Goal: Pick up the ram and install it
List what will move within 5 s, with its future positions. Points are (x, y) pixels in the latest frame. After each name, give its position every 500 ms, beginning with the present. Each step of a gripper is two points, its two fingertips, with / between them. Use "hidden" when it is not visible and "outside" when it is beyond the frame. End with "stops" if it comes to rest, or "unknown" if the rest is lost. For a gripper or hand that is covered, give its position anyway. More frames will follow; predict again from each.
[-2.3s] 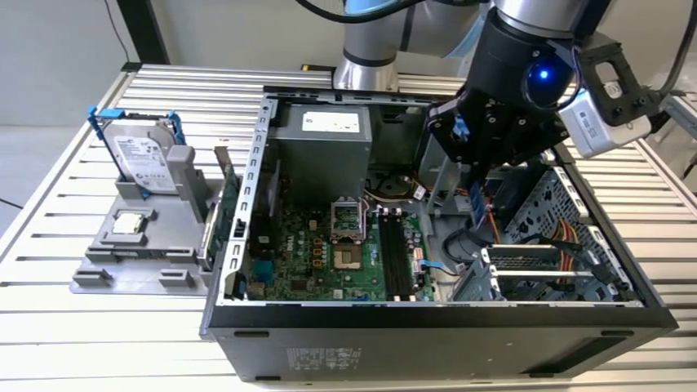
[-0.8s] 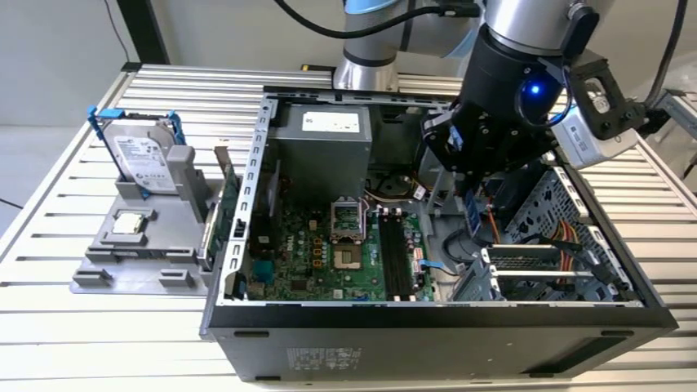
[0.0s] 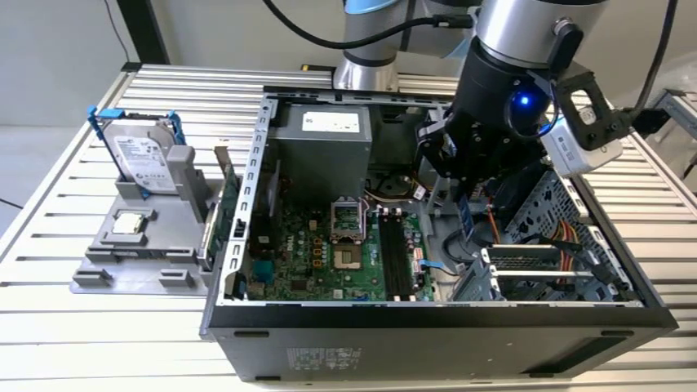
RAM stick: (465, 215) (463, 216) (462, 218) (460, 220) (459, 222) (458, 224) (456, 226) (454, 228) (451, 231) (447, 233) (441, 236)
gripper: (459, 196)/(459, 196) (456, 199)/(456, 199) (456, 199)/(456, 199) (456, 199)/(456, 199) (455, 201)/(455, 201) (453, 205)/(453, 205) (451, 208)/(451, 208) (449, 210)/(449, 210) (447, 213)/(447, 213) (443, 216)/(443, 216) (438, 220)/(438, 220)

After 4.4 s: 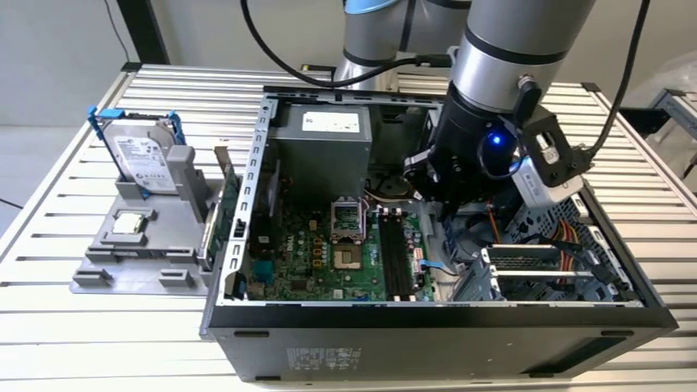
RAM stick: (448, 233) (442, 235) (440, 237) (439, 237) (438, 242) (434, 244) (430, 245) (426, 246) (422, 248) (420, 251) (417, 253)
gripper: (444, 216)/(444, 216) (439, 219)/(439, 219) (438, 221)/(438, 221) (437, 221)/(437, 221) (436, 224)/(436, 224) (434, 228)/(434, 228) (430, 231)/(430, 231) (427, 234)/(427, 234) (424, 237)/(424, 237) (422, 240)/(422, 240) (420, 243)/(420, 243)

